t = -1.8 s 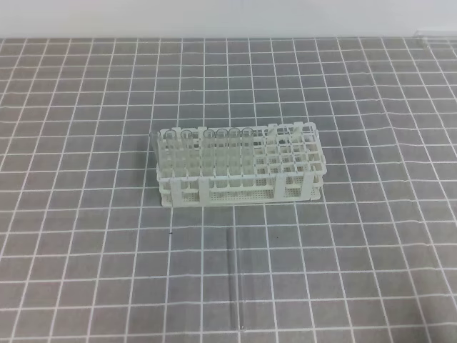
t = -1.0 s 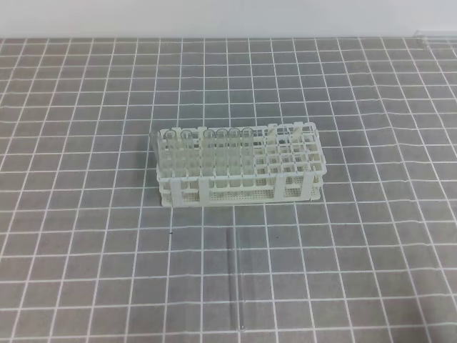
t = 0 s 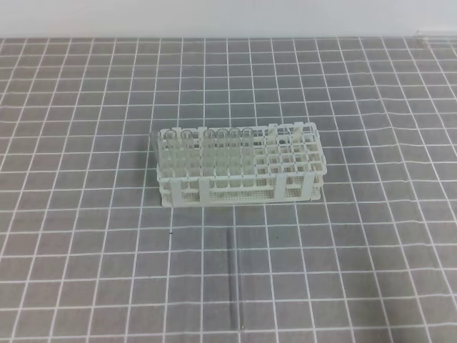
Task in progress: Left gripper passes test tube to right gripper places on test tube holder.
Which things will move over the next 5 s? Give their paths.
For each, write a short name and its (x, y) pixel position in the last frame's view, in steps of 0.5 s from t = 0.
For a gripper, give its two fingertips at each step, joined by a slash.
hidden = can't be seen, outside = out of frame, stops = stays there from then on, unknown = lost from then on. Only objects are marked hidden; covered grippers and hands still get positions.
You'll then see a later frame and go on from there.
clear glass test tube: (236, 279) (236, 279) (236, 279) (236, 279) (236, 279) (236, 279) (236, 279) (236, 279) (236, 279) (251, 275) (266, 260)
left gripper: outside outside (71, 212)/(74, 229) (238, 229)/(240, 242) (227, 248)/(247, 261) (216, 266)/(254, 281) (217, 281)/(254, 294) (220, 295)/(252, 306) (224, 309)/(250, 318) (228, 310)/(245, 317) (236, 295)/(248, 302)

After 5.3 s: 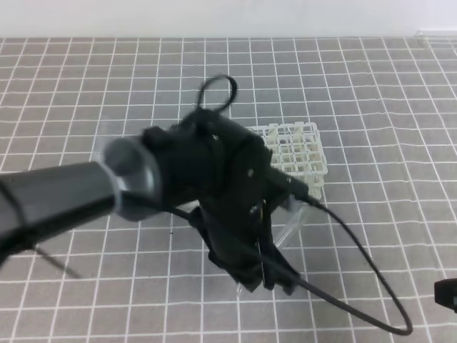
clear glass test tube: (273, 247) (235, 227) (197, 208) (168, 193) (154, 184) (139, 174) (138, 171) (146, 171) (141, 181) (144, 186) (146, 187)
left gripper: (241, 282)/(252, 289) (206, 268)/(219, 277) (171, 255)/(185, 266) (148, 243)/(163, 255) (143, 233)/(159, 244) (138, 223)/(154, 232) (139, 216)/(156, 227) (145, 212)/(161, 225) (142, 220)/(159, 232) (143, 225)/(160, 237) (145, 227)/(160, 239)
right gripper: (436, 298)/(437, 284) (433, 282)/(435, 268) (431, 266)/(433, 251) (407, 245)/(410, 231) (352, 217)/(357, 205) (297, 190)/(304, 179) (235, 175)/(258, 156) (170, 169)/(216, 134) (144, 174)/(193, 134) (116, 176)/(165, 135) (99, 172)/(147, 133)

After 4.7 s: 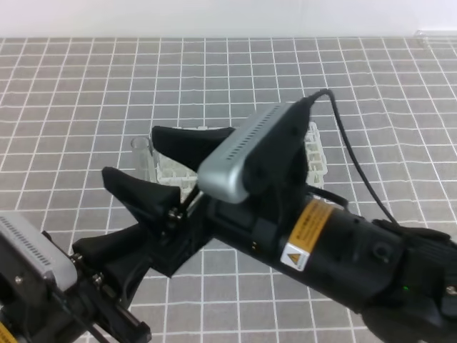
clear glass test tube: (146, 187) (146, 187) (147, 188) (148, 189) (151, 184) (150, 188) (172, 184) (208, 171) (250, 153) (282, 130) (301, 113)
left gripper: (144, 227)/(160, 238) (145, 228)/(160, 239) (145, 228)/(160, 239) (146, 227)/(161, 239) (148, 226)/(162, 238) (137, 222)/(163, 251) (45, 269)/(62, 285) (38, 306)/(49, 315) (60, 333)/(69, 339) stops
right gripper: (106, 176)/(155, 135) (96, 170)/(144, 132) (98, 173)/(142, 138) (107, 171)/(135, 146) (116, 159)/(133, 144) (117, 169)/(133, 155) (143, 163)/(157, 150) (180, 144)/(194, 132) (223, 119)/(237, 109) (260, 93)/(274, 85) (284, 75)/(299, 69)

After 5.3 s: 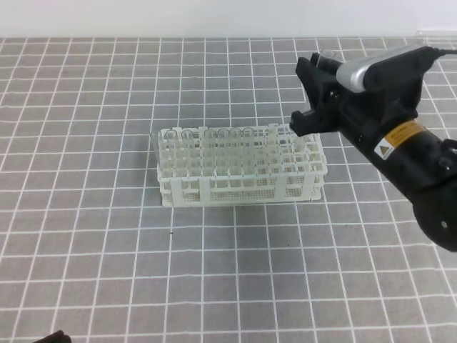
clear glass test tube: (313, 101) (298, 109) (283, 117) (271, 125) (267, 129) (266, 128) (265, 130) (263, 141) (262, 154) stops
right gripper: (301, 64)/(316, 58) (285, 73)/(299, 68) (268, 83)/(282, 77) (255, 92)/(269, 86) (253, 97)/(266, 92) (251, 95)/(264, 89) (251, 98)/(263, 92) (249, 102)/(268, 94) (252, 102)/(282, 89) (302, 84)/(321, 72) (370, 146)/(383, 135)

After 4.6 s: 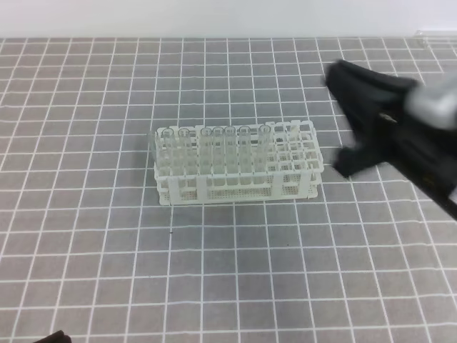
right gripper: (329, 74)/(341, 65) (385, 172)/(398, 160) outside outside outside outside outside outside outside outside outside

